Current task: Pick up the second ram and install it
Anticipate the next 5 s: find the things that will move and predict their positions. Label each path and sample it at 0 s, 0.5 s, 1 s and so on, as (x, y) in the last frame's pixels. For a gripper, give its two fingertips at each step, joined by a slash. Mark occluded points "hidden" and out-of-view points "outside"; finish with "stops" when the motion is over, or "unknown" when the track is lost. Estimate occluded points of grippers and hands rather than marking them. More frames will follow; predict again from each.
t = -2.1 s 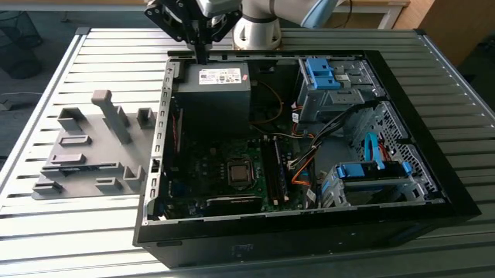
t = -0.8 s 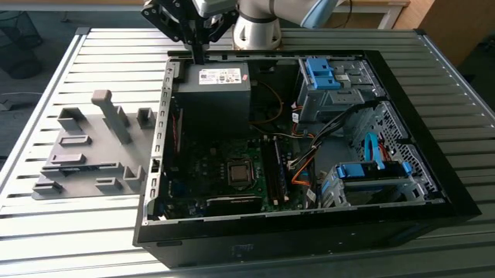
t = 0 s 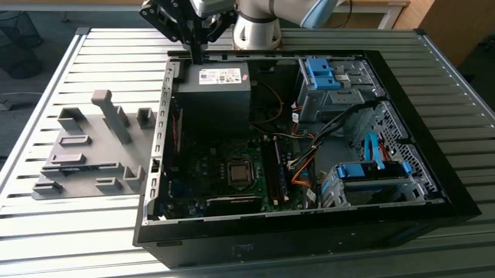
gripper: (198, 67)/(198, 67) (197, 67)/(197, 67) (196, 67)/(196, 67) (195, 67)/(194, 67) (193, 67)/(193, 67) (192, 67)/(192, 67) (191, 67)/(190, 67) (190, 67)/(189, 67) (188, 67)/(188, 67) stops

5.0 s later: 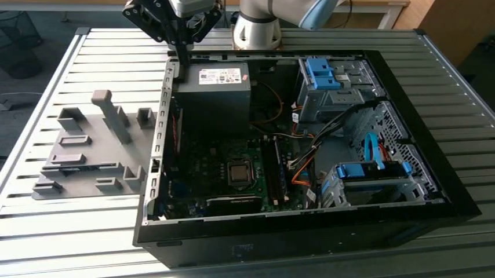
gripper: (185, 68)/(185, 68) (183, 68)/(183, 68) (181, 68)/(181, 68) (178, 68)/(177, 68) (172, 68)/(172, 68) (166, 68)/(165, 68) (156, 69)/(156, 69) (147, 69)/(146, 69) (139, 69)/(139, 69) (133, 70)/(132, 70) (126, 70)/(126, 70)

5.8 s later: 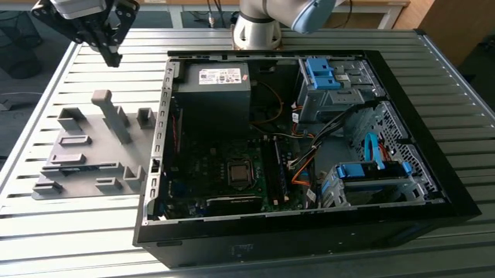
gripper: (115, 70)/(115, 70) (106, 71)/(106, 71) (94, 73)/(94, 73) (85, 79)/(84, 79) (74, 85)/(73, 85) (60, 88)/(59, 88) (44, 90)/(44, 90) stops

